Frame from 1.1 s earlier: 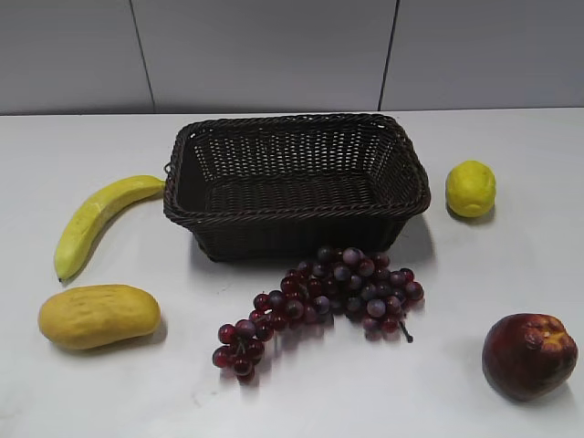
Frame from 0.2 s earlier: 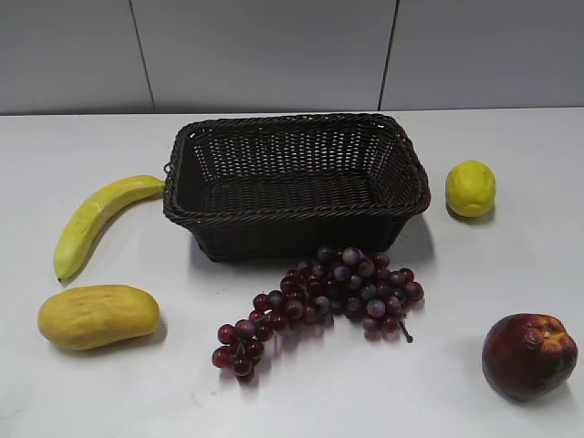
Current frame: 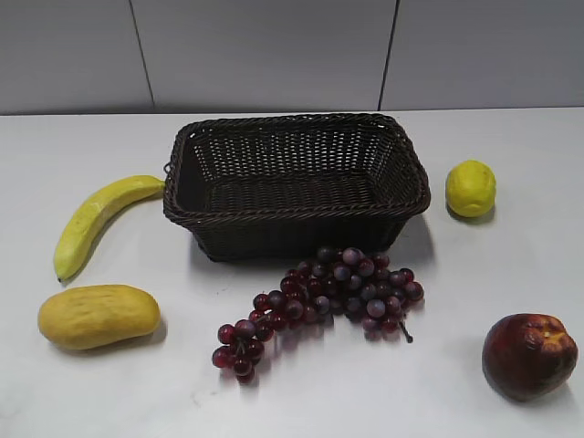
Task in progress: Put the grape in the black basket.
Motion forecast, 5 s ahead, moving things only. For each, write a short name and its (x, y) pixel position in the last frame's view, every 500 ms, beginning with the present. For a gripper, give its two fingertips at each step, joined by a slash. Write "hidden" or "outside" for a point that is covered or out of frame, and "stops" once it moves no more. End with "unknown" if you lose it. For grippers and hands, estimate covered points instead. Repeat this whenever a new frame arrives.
bunch of purple grapes: (321, 304) (321, 304) (321, 304) (321, 304) (321, 304) (321, 304) (318, 307) (296, 244) (301, 102) (303, 88) (297, 127)
robot's left gripper: outside outside (57, 224)/(93, 263) (225, 266)/(257, 313) (264, 296)/(292, 343) (263, 314)/(287, 355) (265, 320)/(272, 332) (267, 222)/(275, 235) (268, 17)/(279, 33) (288, 11)/(298, 25) (292, 79)/(300, 89)

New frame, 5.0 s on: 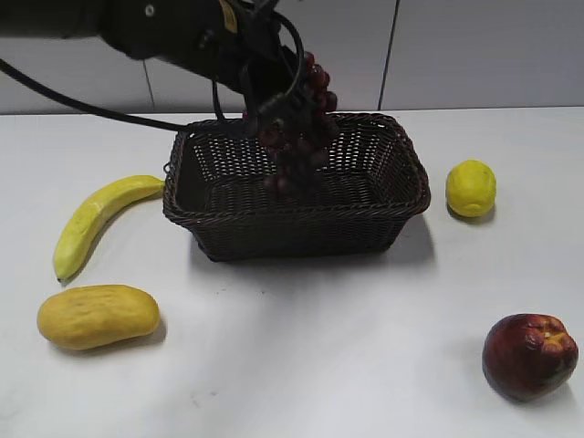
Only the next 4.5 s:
bunch of purple grapes: (297, 127) (292, 142) (287, 158) (284, 166) stops
robot's left gripper: (292, 79)/(300, 89) (299, 132)/(309, 143) (270, 119)/(304, 155) (113, 124)/(159, 144) outside/(28, 154) outside outside stops

